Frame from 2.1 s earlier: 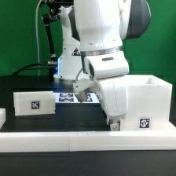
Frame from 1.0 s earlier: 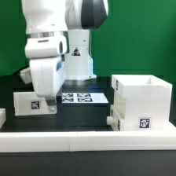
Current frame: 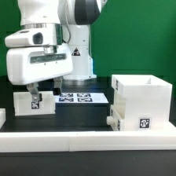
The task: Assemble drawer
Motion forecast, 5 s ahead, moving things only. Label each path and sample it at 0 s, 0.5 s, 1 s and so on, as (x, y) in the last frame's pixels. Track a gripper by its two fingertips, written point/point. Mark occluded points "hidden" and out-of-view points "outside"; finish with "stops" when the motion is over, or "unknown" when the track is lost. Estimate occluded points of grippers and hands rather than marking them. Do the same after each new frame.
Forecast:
small white drawer with knob: (35, 103) (35, 103) (35, 103) (35, 103) (35, 103) (35, 103) (37, 104) (42, 104) (52, 102) (62, 101) (71, 100)
gripper: (40, 101)/(55, 96) (34, 97)/(56, 93) (31, 89)/(54, 86) (32, 91)/(55, 88) (38, 98)/(60, 96) (39, 105)/(60, 103) (50, 104)/(55, 104) (56, 104)/(58, 104) (71, 97)/(73, 96) (71, 98)/(72, 97) (69, 97)/(70, 96)

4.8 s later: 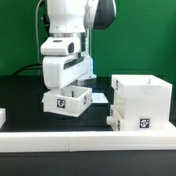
small white drawer with knob: (68, 100) (74, 100) (80, 101) (83, 102) (91, 102) (95, 102) (97, 103) (101, 103) (105, 102) (110, 103) (113, 103)
gripper: (70, 97)/(70, 97) (69, 97)/(69, 96) (74, 99)/(74, 99) (75, 100)/(75, 100) (83, 100)/(83, 100) (83, 100)/(83, 99) (85, 101)/(85, 101) (88, 100)/(88, 99) (92, 101)/(92, 100) (99, 102)/(99, 101) (101, 103)/(99, 100)

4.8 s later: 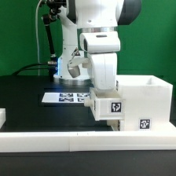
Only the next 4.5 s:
small white drawer with knob: (113, 103) (113, 103) (113, 103) (113, 103) (113, 103) (113, 103) (115, 103) (121, 103) (130, 102) (135, 102)
gripper: (100, 102)/(100, 101) (102, 105)/(98, 99) (101, 93)/(97, 86) (80, 91)/(78, 83) (67, 95)/(64, 87) (71, 106)/(69, 96) (93, 108)/(89, 97) (97, 108)/(94, 98) (106, 108)/(101, 98) (113, 109)/(108, 99)

